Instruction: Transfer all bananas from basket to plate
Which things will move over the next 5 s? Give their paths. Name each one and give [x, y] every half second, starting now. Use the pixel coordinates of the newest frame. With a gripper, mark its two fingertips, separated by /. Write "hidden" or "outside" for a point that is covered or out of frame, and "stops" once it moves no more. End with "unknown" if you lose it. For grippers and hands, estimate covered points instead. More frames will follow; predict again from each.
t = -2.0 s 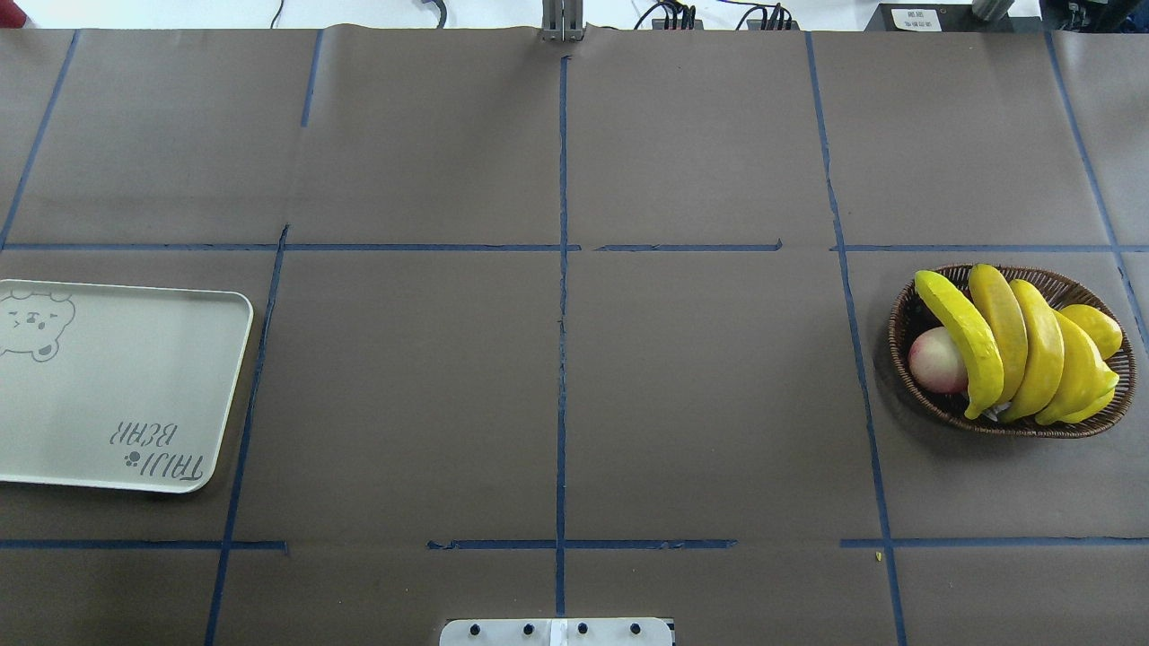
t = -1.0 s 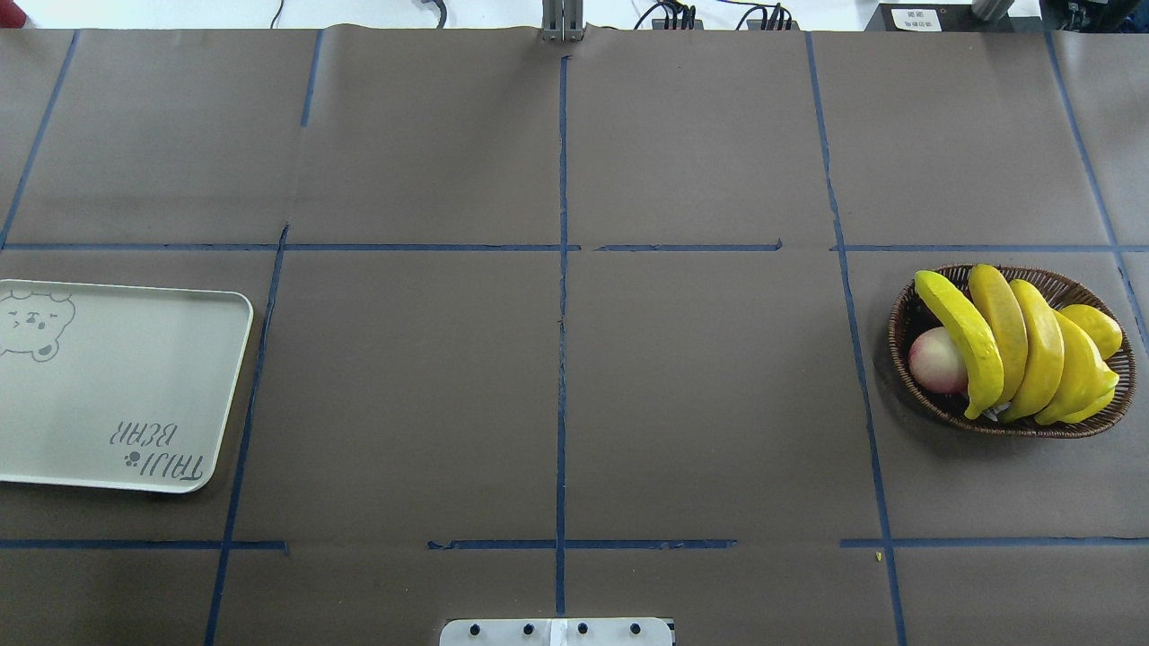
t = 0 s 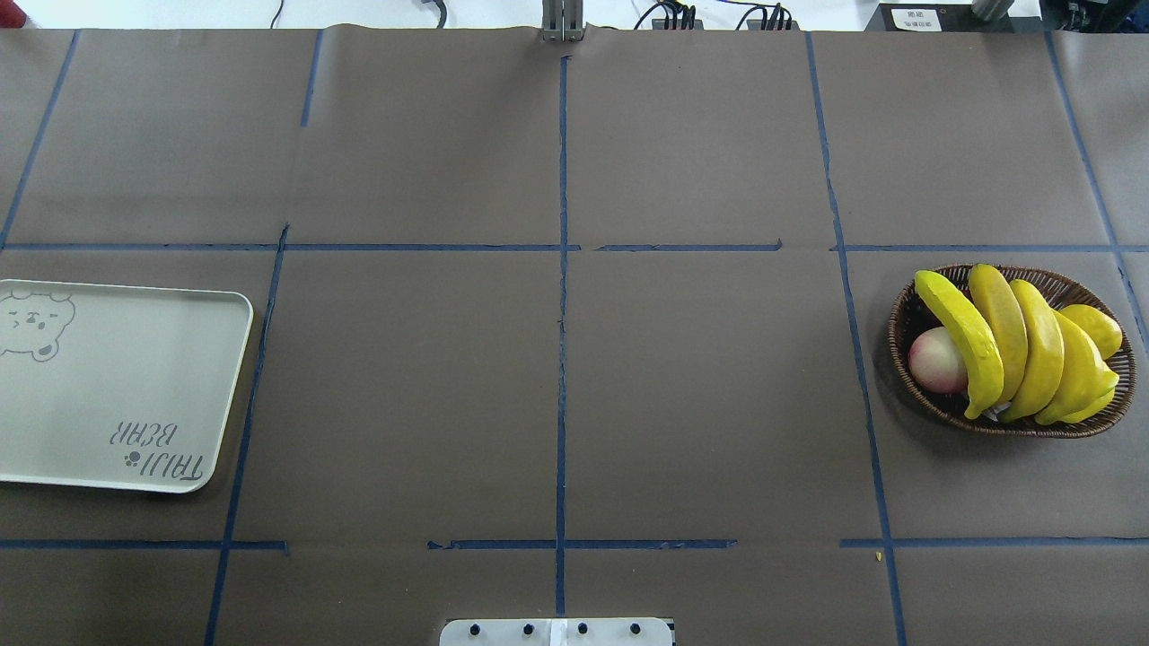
robot's right gripper: outside outside outside outside outside [1120, 207]/outside [1022, 244]/[1099, 248] [964, 306]/[1038, 306] [935, 342]/[1005, 338] [943, 354]/[1014, 350] [941, 363]/[1011, 358]

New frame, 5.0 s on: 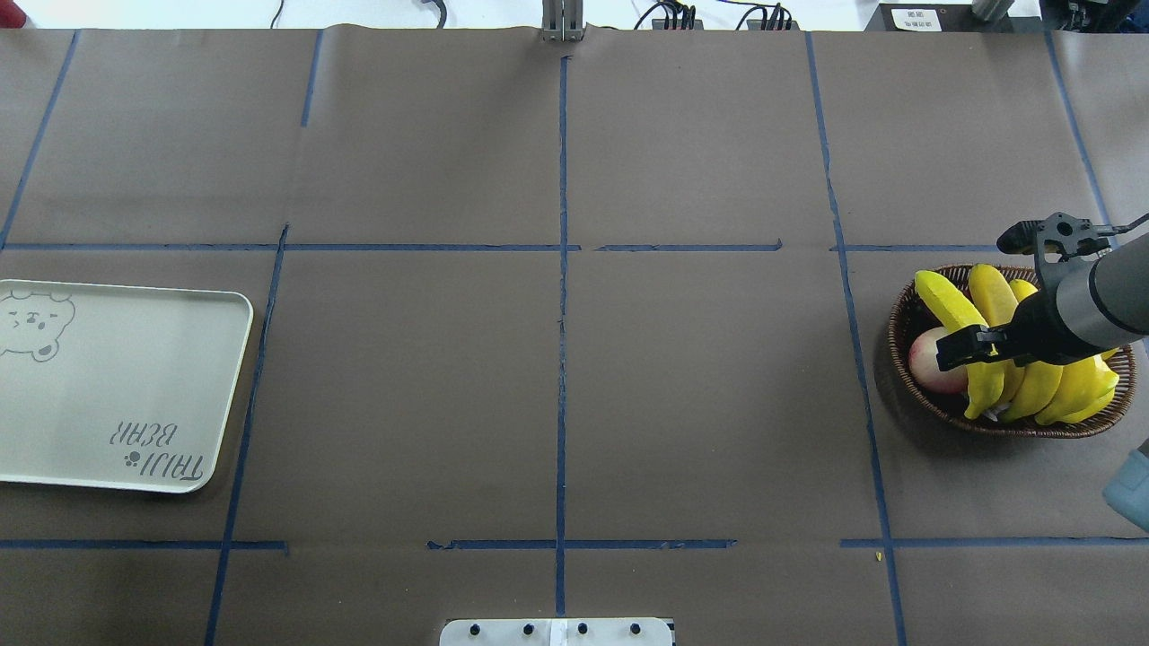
slender yellow banana: [968, 337] [967, 335] [962, 331] [861, 294] [755, 275] [640, 285] [567, 287] [525, 302] [512, 313] [507, 318] [497, 314]
robot's left gripper: outside outside outside outside outside [115, 191]/[168, 157] [270, 205]/[314, 156] [401, 238]/[450, 193] [476, 273]/[526, 231] [502, 296]/[551, 257] [522, 288]/[540, 273]
robot's right gripper: [941, 363]/[1011, 359] [949, 365]/[999, 362] [961, 359]/[987, 357] [901, 314]/[926, 313] [734, 297]/[759, 302] [611, 314]/[633, 322] [549, 324]/[571, 331] [503, 336]/[526, 341] [492, 351]/[516, 357] stops

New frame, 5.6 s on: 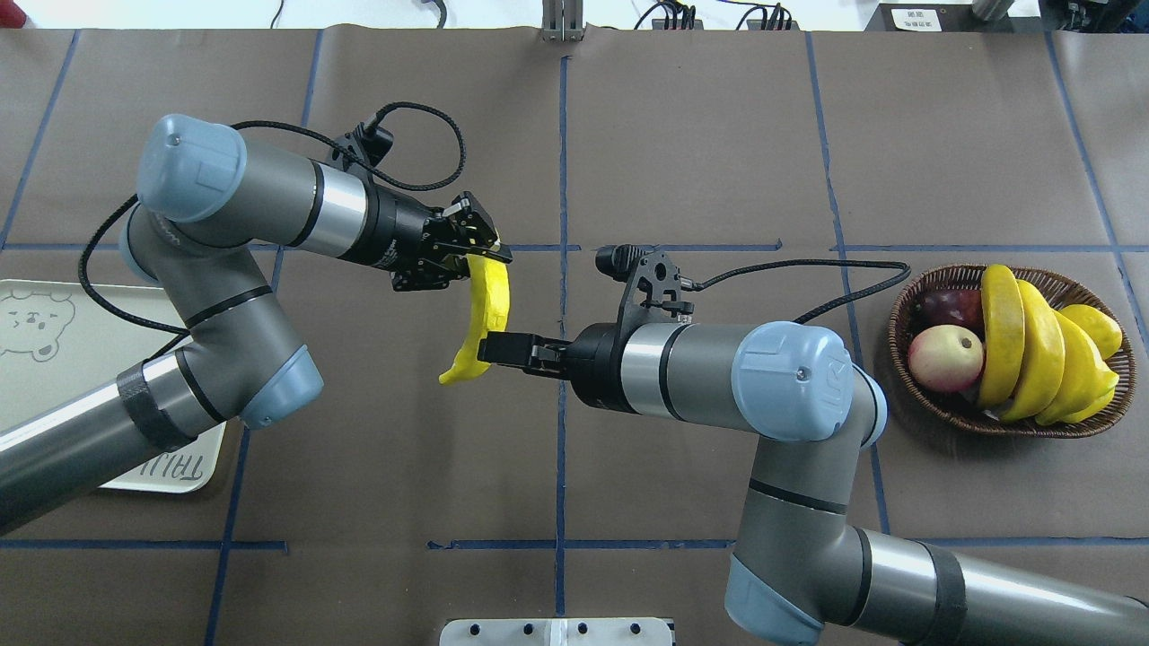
slender yellow banana: [485, 309] [275, 277] [81, 326] [8, 352] [26, 368] stops
robot's left gripper: [492, 273]/[509, 258] [305, 240]/[321, 226] [89, 299]/[108, 292] [12, 340]/[34, 336] [3, 344]/[40, 338] outside/[57, 328] [12, 337]/[71, 327] [21, 330]/[79, 320] [25, 326]/[83, 316] stops
robot's right gripper: [485, 350]/[549, 364] [581, 316]/[641, 334] [682, 290]/[747, 304] [749, 300]/[819, 304] [811, 302]/[881, 302] [941, 311]/[1011, 302] [1031, 332]/[1103, 322] [1036, 340]/[1099, 335] [1016, 345]/[1067, 339] [1021, 349]/[1067, 344] [1025, 353]/[1072, 348]

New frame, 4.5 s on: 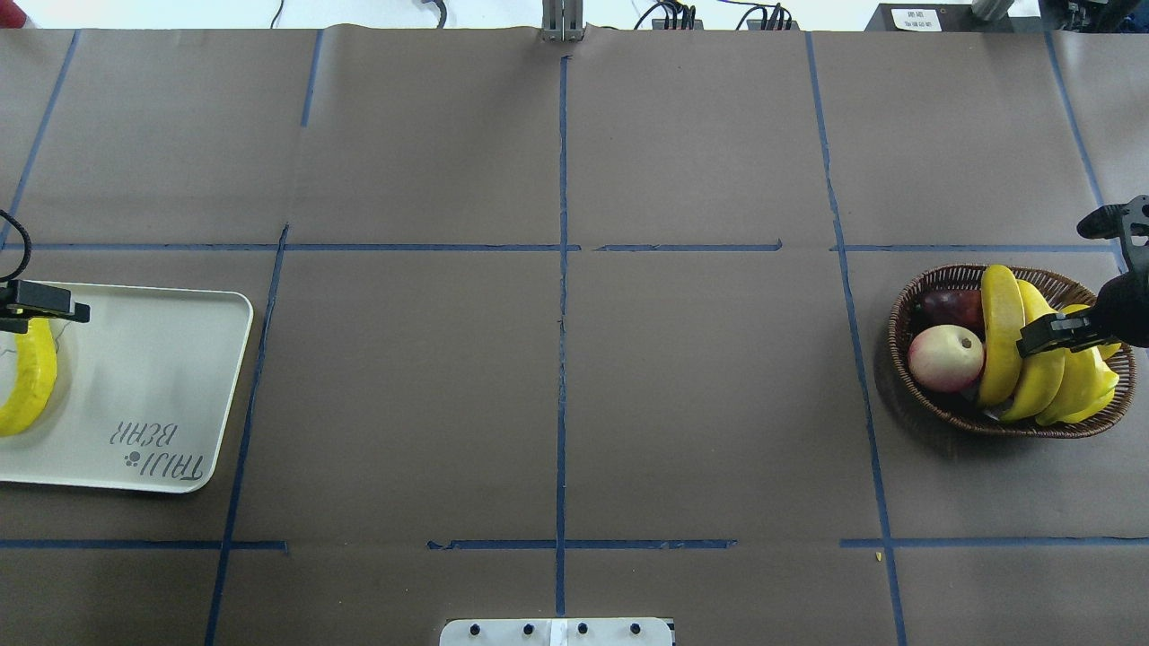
curved yellow banana: [1040, 352] [1041, 351] [1043, 349] [1056, 328] [1095, 274] [976, 253] [707, 273] [576, 328] [542, 346] [534, 347] [521, 345]
robot's left gripper: [28, 325]/[86, 315] [29, 324]/[86, 314] [31, 323]/[88, 313] [31, 323]/[89, 313] [32, 322]/[89, 312] [58, 304]/[113, 288] [150, 249]/[193, 214] [350, 254]/[391, 205] [462, 289]/[508, 243] [531, 333]/[576, 294] [555, 330]/[575, 316]
robot's right gripper: [1020, 349]/[1067, 344] [1025, 353]/[1072, 348] [1029, 354]/[1068, 350] [1040, 342]/[1066, 339] [1121, 285]/outside [996, 208]/[1021, 214] [694, 254]/[719, 266] [548, 356]/[575, 363] [521, 366]/[550, 370] [514, 367]/[542, 370] [512, 371]/[540, 374]

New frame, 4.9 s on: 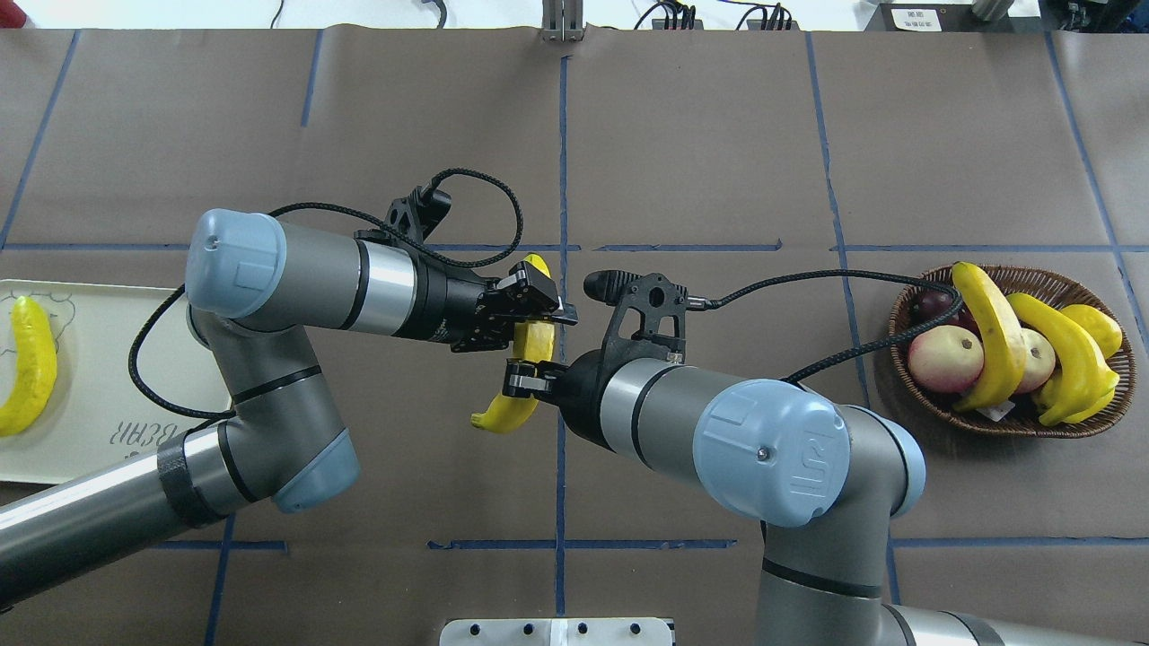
curved yellow banana: [528, 348] [494, 335] [461, 321] [360, 327] [187, 353] [110, 366] [123, 366] [135, 366] stops
robot's left gripper: [555, 334]/[579, 316] [551, 319]/[568, 306] [533, 304]/[550, 292] [369, 263]/[385, 249] [150, 315]/[169, 307] [81, 336]/[117, 326] [52, 335]/[111, 314] [43, 316]/[98, 291] [46, 312]/[101, 287] stops
robot's right gripper: [512, 369]/[540, 373] [502, 382]/[548, 386] [496, 379]/[574, 388] [621, 321]/[693, 338] [776, 288]/[846, 296] [833, 295]/[904, 298] [929, 315]/[1000, 309] [992, 341]/[1065, 333] [980, 343]/[1052, 337] [976, 357]/[1047, 351] [979, 364]/[1038, 359]

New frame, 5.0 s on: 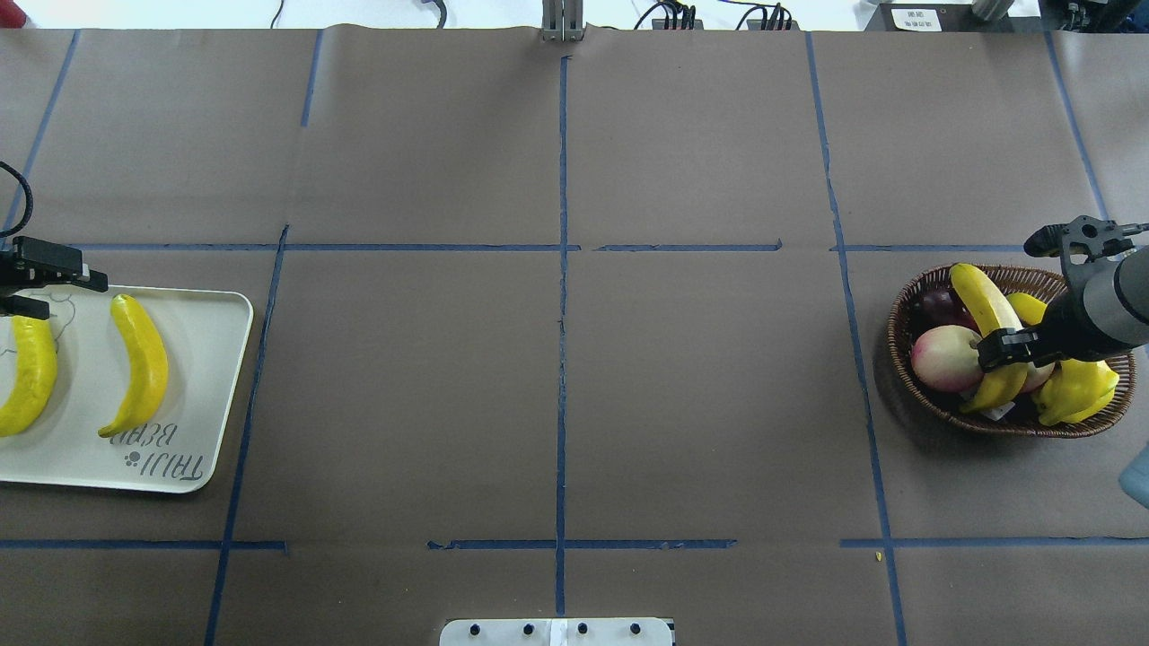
thick golden banana: [996, 337] [1011, 318] [964, 267] [810, 257] [616, 296] [571, 323] [560, 333] [556, 336] [555, 340] [529, 329] [397, 298]
robot's left gripper: [50, 310]/[105, 285] [51, 309]/[106, 284] [55, 305]/[109, 280] [94, 274]/[146, 248] [209, 246]/[253, 209] [411, 269]/[451, 217] [508, 280]/[548, 222] [542, 311]/[583, 259] [560, 303]/[577, 283] [547, 293]/[563, 273] [422, 241]/[439, 225]
robot's right gripper: [980, 364]/[1036, 359] [996, 348]/[1025, 346] [1002, 298]/[1032, 295] [767, 269]/[796, 274] [585, 335]/[616, 343] [545, 363]/[577, 369] [532, 375]/[564, 380] [528, 377]/[561, 382] [527, 378]/[562, 384] [507, 375]/[586, 388] [563, 330]/[642, 349]

